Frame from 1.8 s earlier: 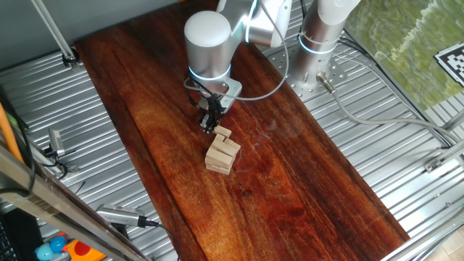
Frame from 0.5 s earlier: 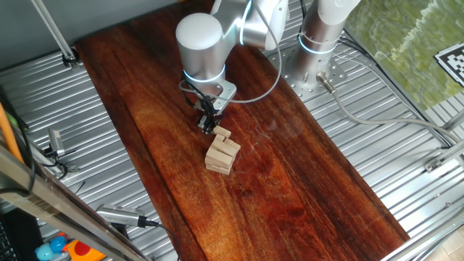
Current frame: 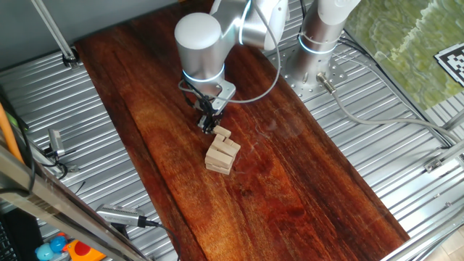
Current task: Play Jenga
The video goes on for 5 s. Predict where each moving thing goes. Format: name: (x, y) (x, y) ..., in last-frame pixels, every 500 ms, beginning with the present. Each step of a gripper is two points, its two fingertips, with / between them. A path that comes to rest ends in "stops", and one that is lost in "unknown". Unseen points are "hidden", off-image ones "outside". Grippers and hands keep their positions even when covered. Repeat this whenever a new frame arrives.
wooden Jenga block: (220, 131) (220, 131) (219, 131) (217, 132) (215, 133) (213, 134) stops
gripper: (216, 126)/(212, 131) (216, 126)/(212, 131) (215, 126)/(212, 131) (213, 128)/(209, 133) (211, 129)/(208, 134) (210, 130)/(207, 135) (210, 131)/(206, 136) (209, 132)/(205, 137) (209, 131)/(205, 137) (211, 128)/(202, 140) (207, 130)/(201, 138)

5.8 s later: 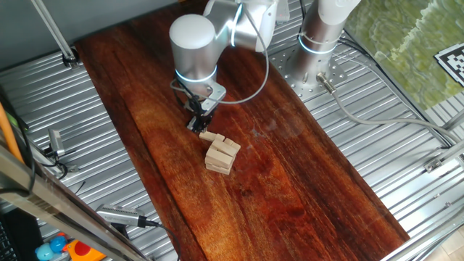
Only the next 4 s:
gripper: (203, 131)/(203, 131) (199, 132)/(199, 132) (189, 137)/(189, 137) (183, 142)/(183, 142) stops

